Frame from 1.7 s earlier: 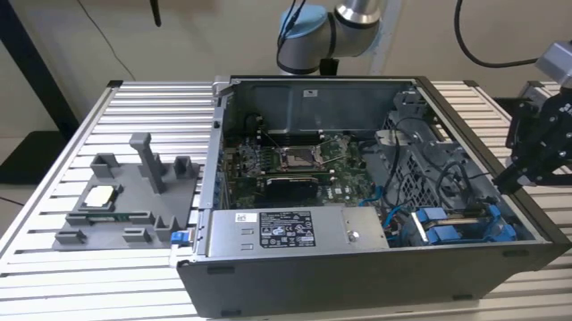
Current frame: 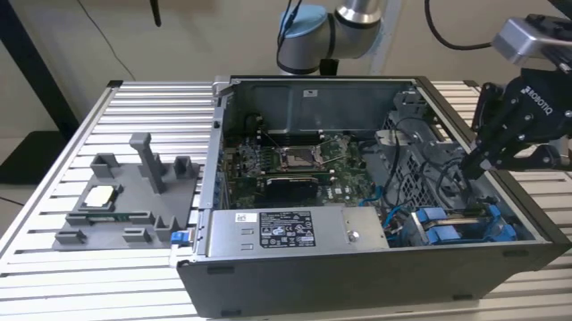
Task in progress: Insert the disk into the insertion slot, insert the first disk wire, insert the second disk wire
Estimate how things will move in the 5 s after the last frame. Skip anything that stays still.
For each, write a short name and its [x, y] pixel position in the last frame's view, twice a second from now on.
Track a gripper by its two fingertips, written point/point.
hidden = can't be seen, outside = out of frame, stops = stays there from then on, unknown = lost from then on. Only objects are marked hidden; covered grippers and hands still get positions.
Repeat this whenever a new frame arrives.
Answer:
gripper: [467, 170]/[469, 173] [450, 168]/[452, 172] [440, 173]/[442, 177] [441, 183]/[443, 187] [443, 189]/[445, 193] [443, 190]/[445, 194] [443, 194]/[445, 198] [453, 197]/[455, 201] [459, 199]/[461, 203] [456, 199]/[458, 202] [454, 199]/[456, 203]

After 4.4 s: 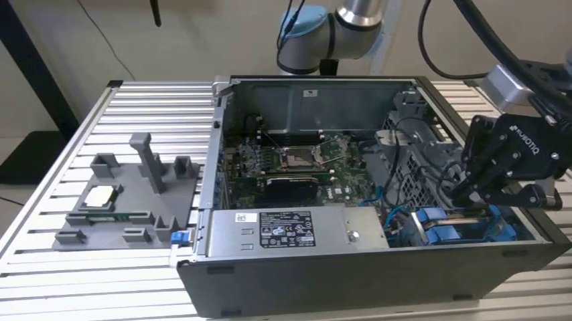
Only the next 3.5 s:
gripper: [457, 199]/[459, 202] [454, 199]/[456, 202] [455, 200]/[457, 204] [455, 201]/[457, 205] [455, 203]/[457, 206] [454, 205]/[456, 208] [456, 200]/[459, 205] [463, 187]/[468, 196]

